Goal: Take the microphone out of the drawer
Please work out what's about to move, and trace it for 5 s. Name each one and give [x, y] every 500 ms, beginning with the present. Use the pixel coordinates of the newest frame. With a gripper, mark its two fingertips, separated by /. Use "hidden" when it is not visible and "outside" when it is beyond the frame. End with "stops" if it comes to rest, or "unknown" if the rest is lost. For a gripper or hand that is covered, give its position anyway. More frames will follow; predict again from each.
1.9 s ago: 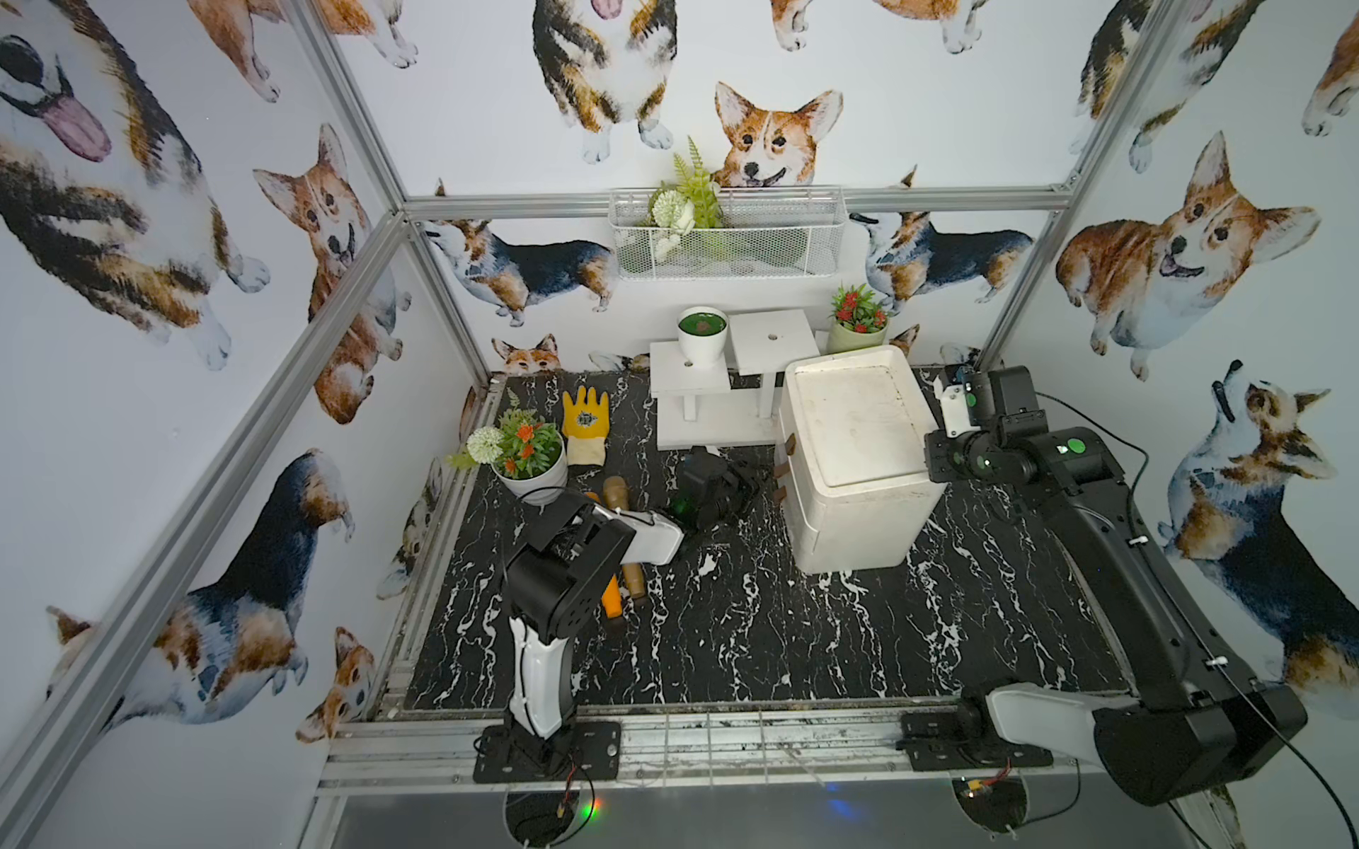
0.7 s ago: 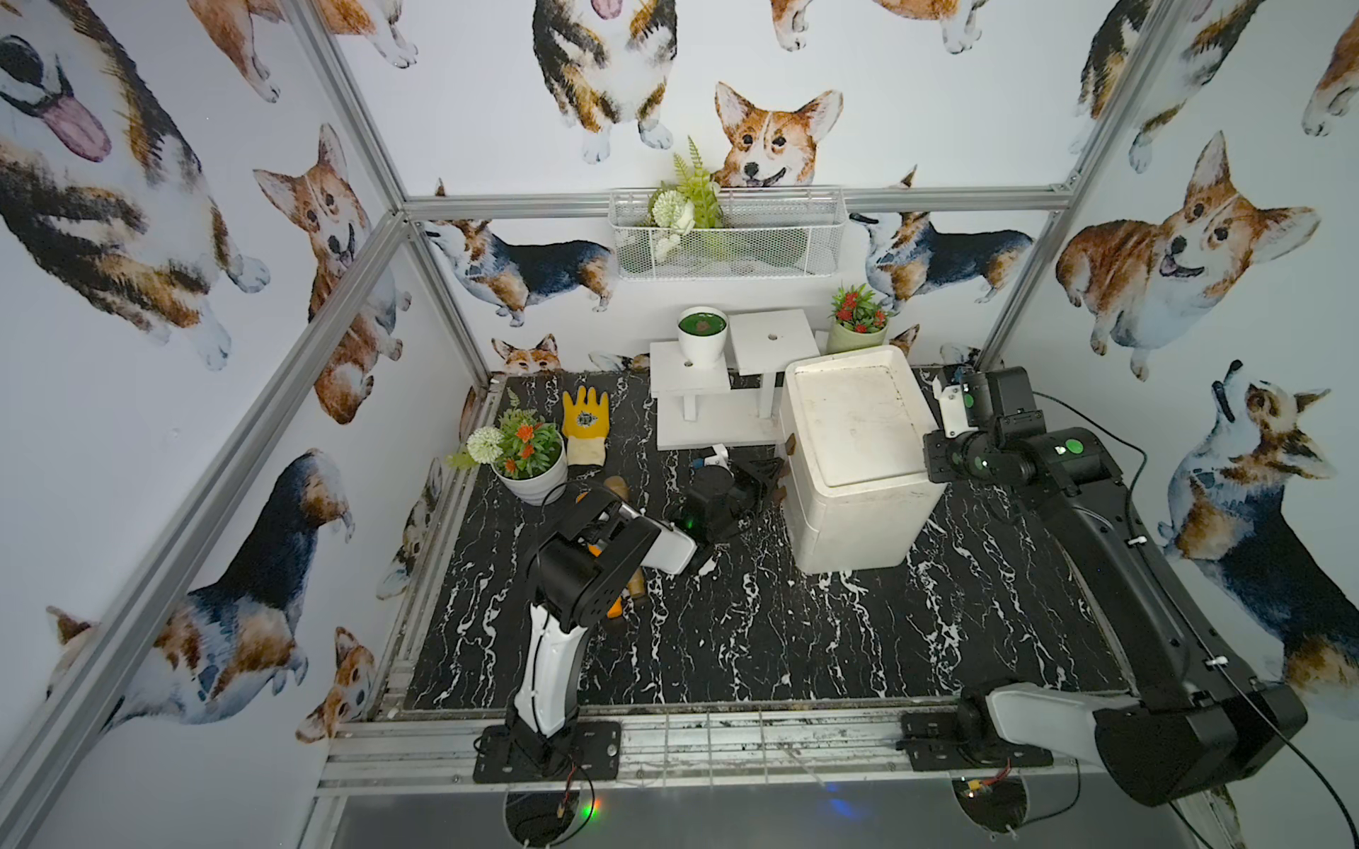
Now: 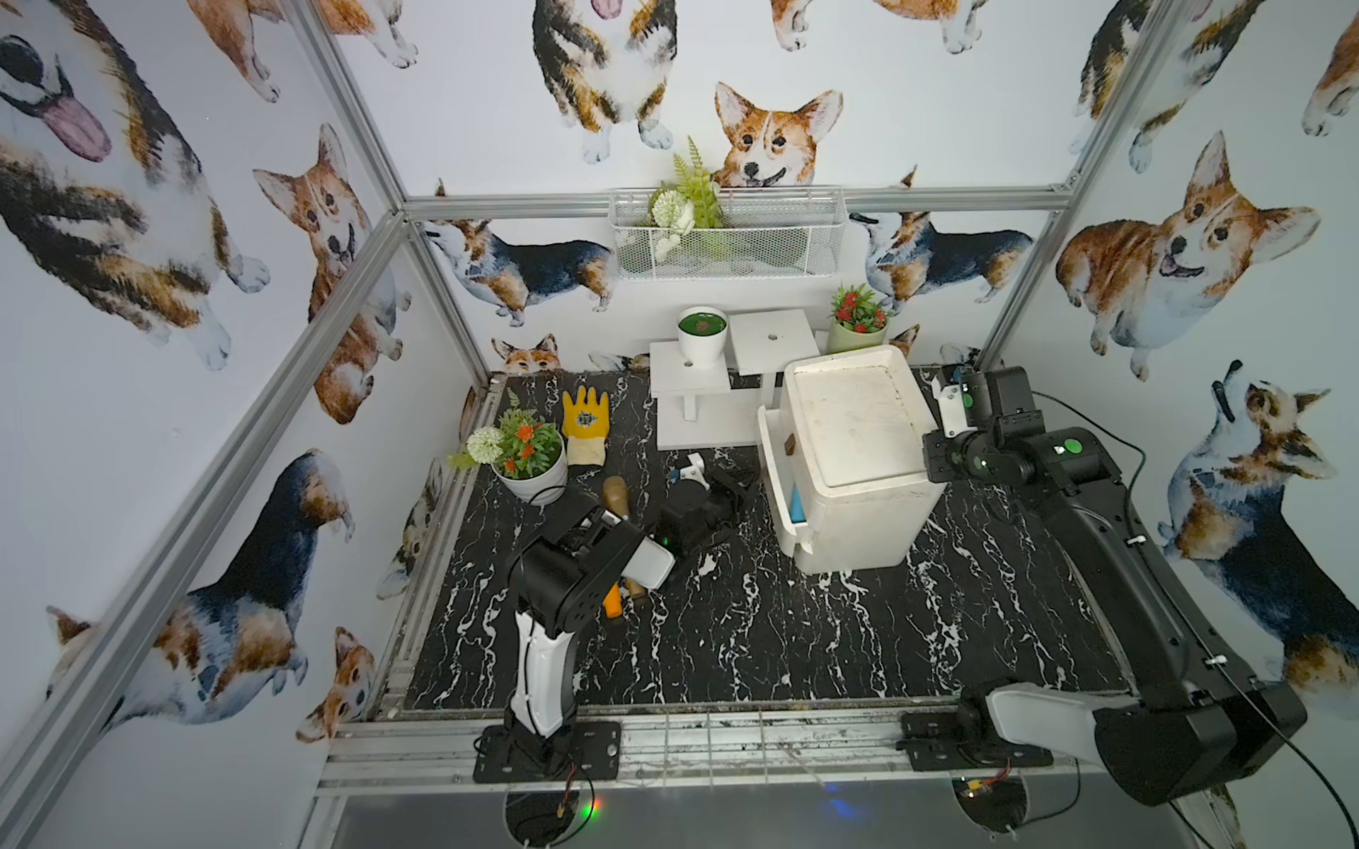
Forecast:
blue microphone: [794, 478] [777, 476] [762, 477] [749, 480] stops
white drawer with brown tab: [820, 478] [797, 479] [778, 481] [764, 482] stops
left gripper: [754, 473]/[756, 478] [730, 477]/[732, 482] [709, 481]/[711, 486] [692, 480]/[694, 489] [683, 466]/[687, 485] [711, 448]/[714, 472] [744, 448]/[756, 462] [748, 459]/[770, 464] [741, 468]/[766, 472] [739, 475]/[762, 479] [739, 478]/[759, 482]

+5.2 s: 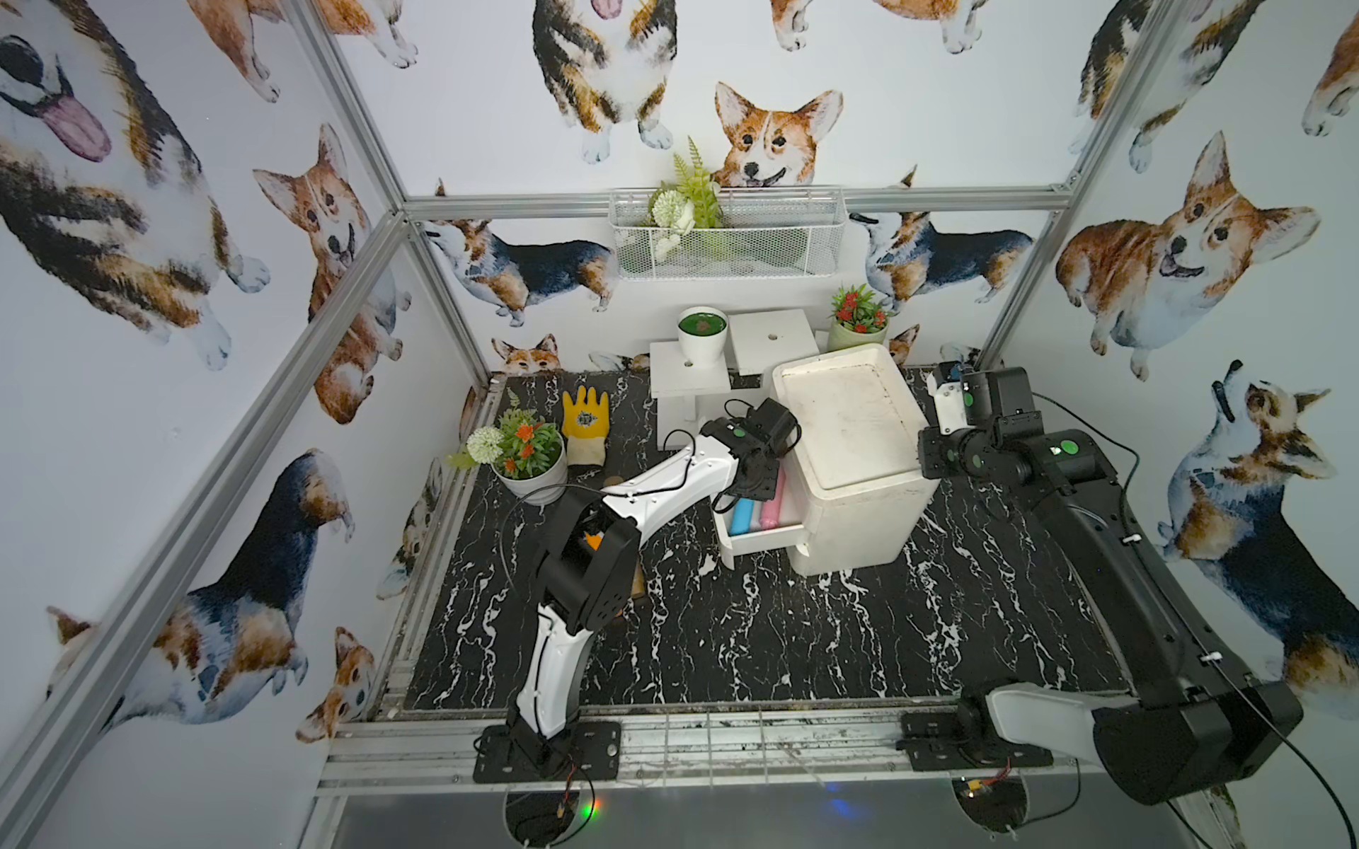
blue microphone: [747, 480] [744, 478] [732, 469] [677, 471] [603, 517] [578, 566] [572, 580] stops
left gripper: [739, 478]/[758, 482] [736, 473]/[755, 478] [723, 464]/[743, 468] [669, 470]/[690, 471] [595, 519]/[616, 514] [567, 568]/[589, 561] [561, 580]/[582, 574] [562, 583]/[583, 576] [558, 577]/[587, 568] [579, 532]/[606, 529] [648, 490]/[669, 496]

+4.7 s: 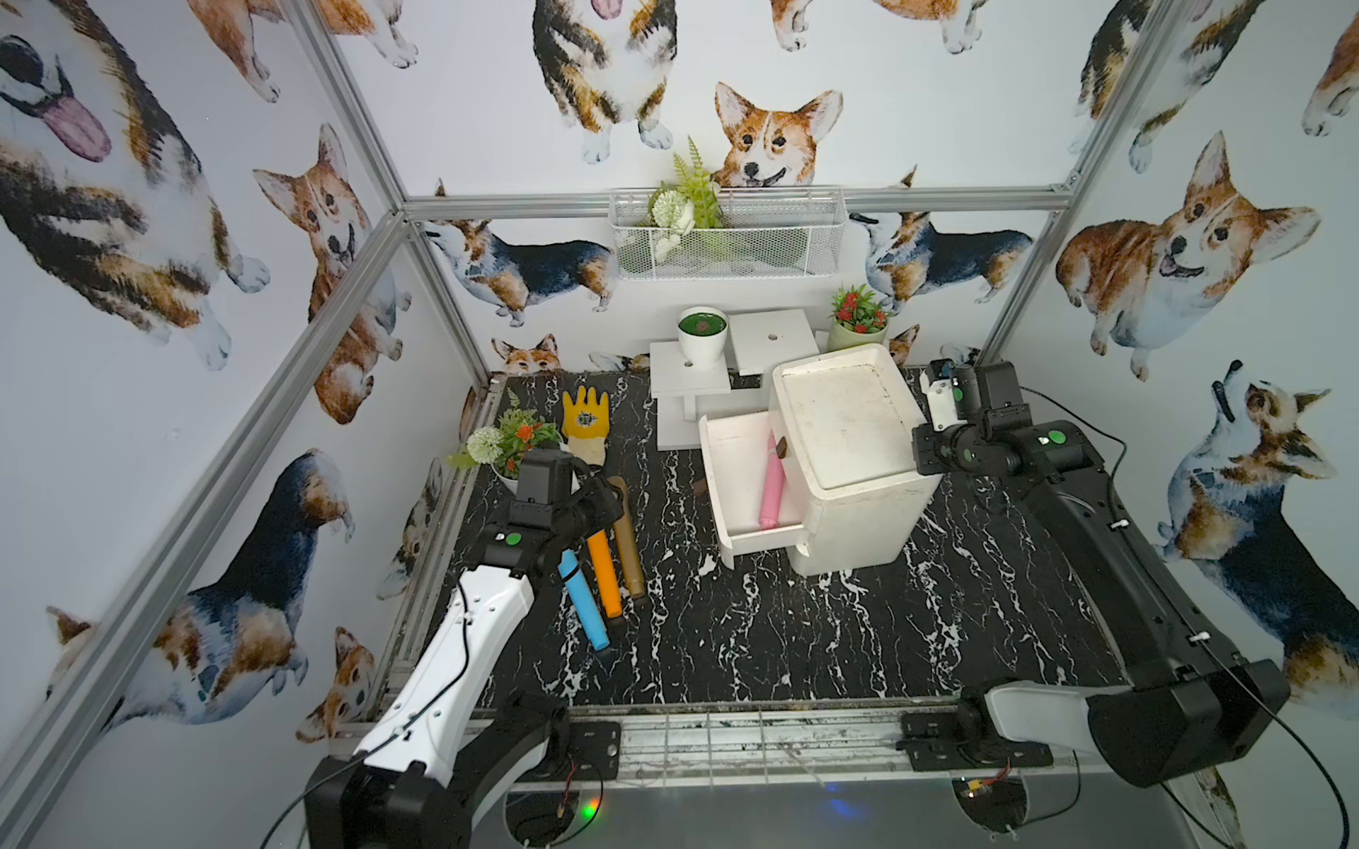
pink microphone: [773, 480] [773, 480] [773, 480] [773, 480] [768, 480] [763, 480] [764, 480] [764, 480] [762, 476] [756, 453] [739, 429]
left gripper: [595, 512]/[620, 512] [683, 476]/[702, 486] [744, 461]/[761, 475] [762, 480]/[784, 486] [757, 485]/[780, 489] [753, 488]/[778, 492] [752, 490]/[779, 492] [753, 492]/[777, 494] [753, 489]/[773, 491] [749, 471]/[770, 472] [732, 454]/[755, 453]

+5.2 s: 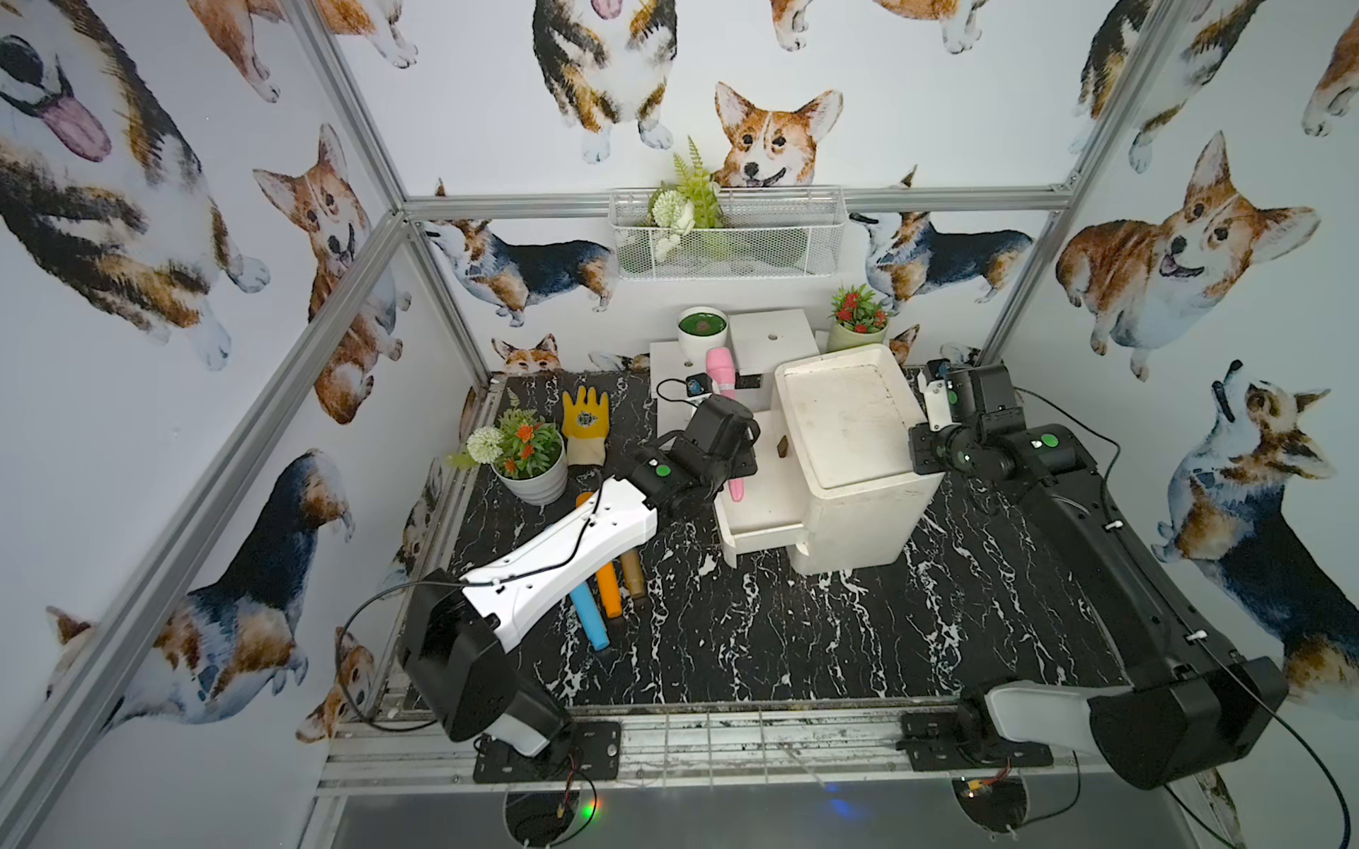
pink microphone: [728, 422] [652, 458] [626, 489] [643, 497] [652, 503] [653, 515] stops
left gripper: [722, 450]/[745, 448] [649, 486]/[670, 481] [623, 515]/[645, 511] [639, 519]/[659, 515] [648, 522]/[667, 520] [646, 526]/[671, 524] [641, 521]/[675, 517] [639, 504]/[670, 502] [664, 492]/[684, 495] [694, 481]/[703, 490] [724, 474]/[731, 485]

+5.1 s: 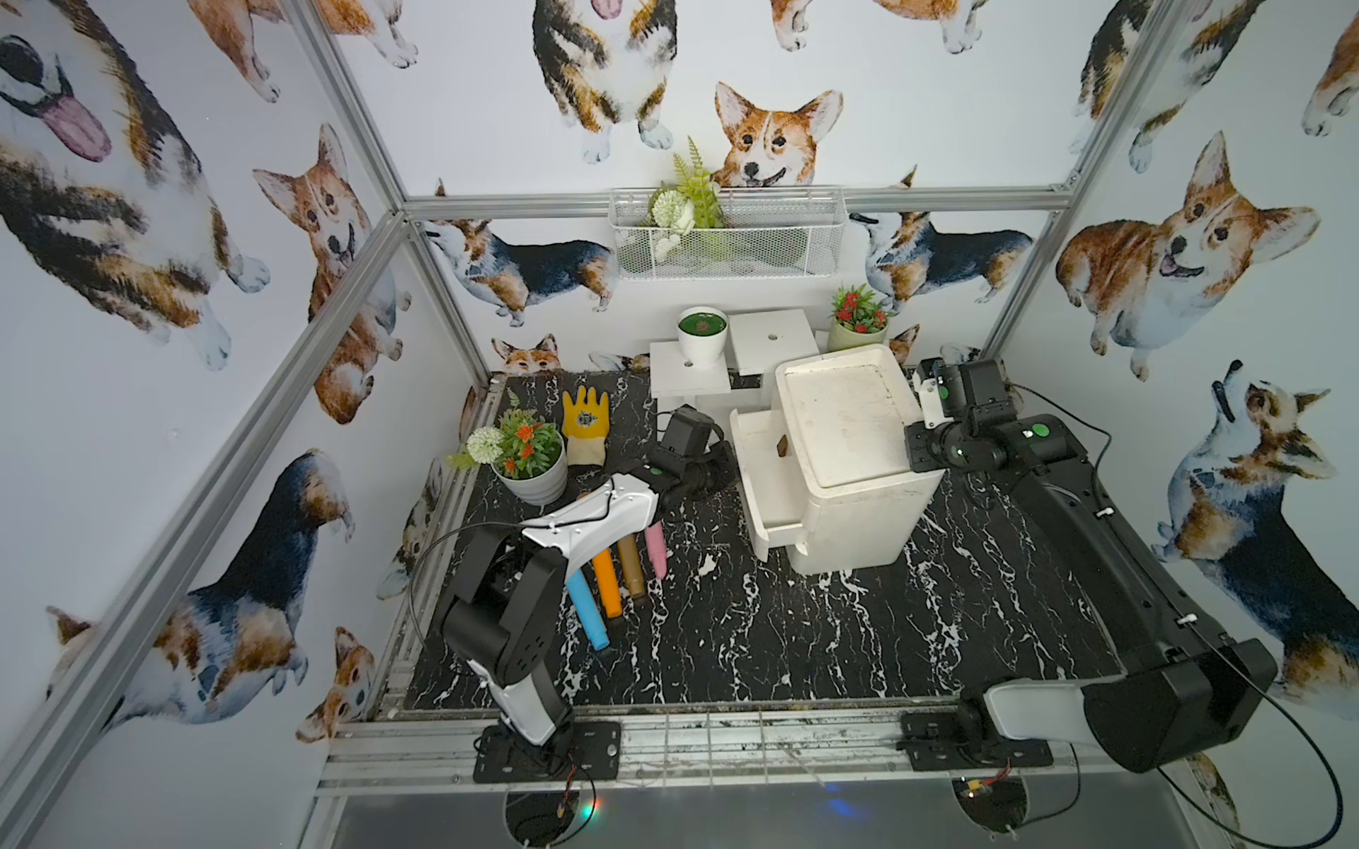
white drawer with brown tab: [792, 480] [820, 477] [835, 475] stops
white drawer with brown tab: [830, 499] [830, 499] [830, 499] [830, 499] [830, 499] [830, 499] [830, 499] [830, 499] [824, 499] [806, 500] [788, 503]
left gripper: [728, 473]/[735, 484] [757, 466]/[763, 477] [767, 464]/[773, 476] [755, 472]/[761, 488] [753, 484]/[757, 502] [762, 487]/[765, 503] [771, 484]/[773, 498] [775, 488]/[777, 492] [768, 492]/[770, 496] [746, 496]/[748, 500] [724, 499]/[726, 504]

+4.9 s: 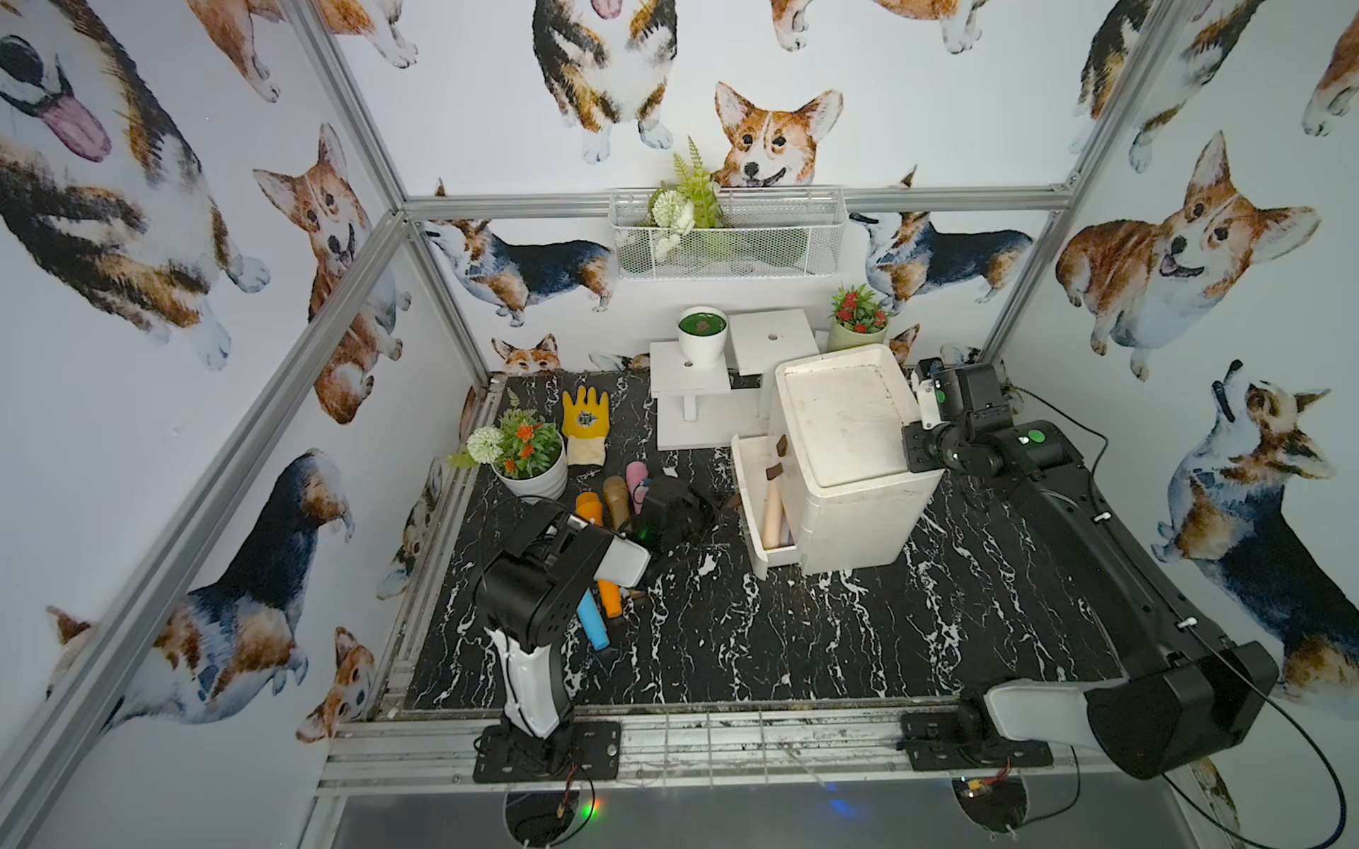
white drawer with brown tab: [790, 503] [773, 505] stops
beige microphone: [773, 503] [760, 505] stops
left gripper: [726, 499]/[728, 503] [707, 503]/[709, 507] [692, 505]/[694, 512] [686, 490]/[691, 506] [712, 470]/[719, 490] [739, 484]/[761, 490] [741, 490]/[765, 496] [743, 490]/[768, 495] [742, 493]/[767, 498] stops

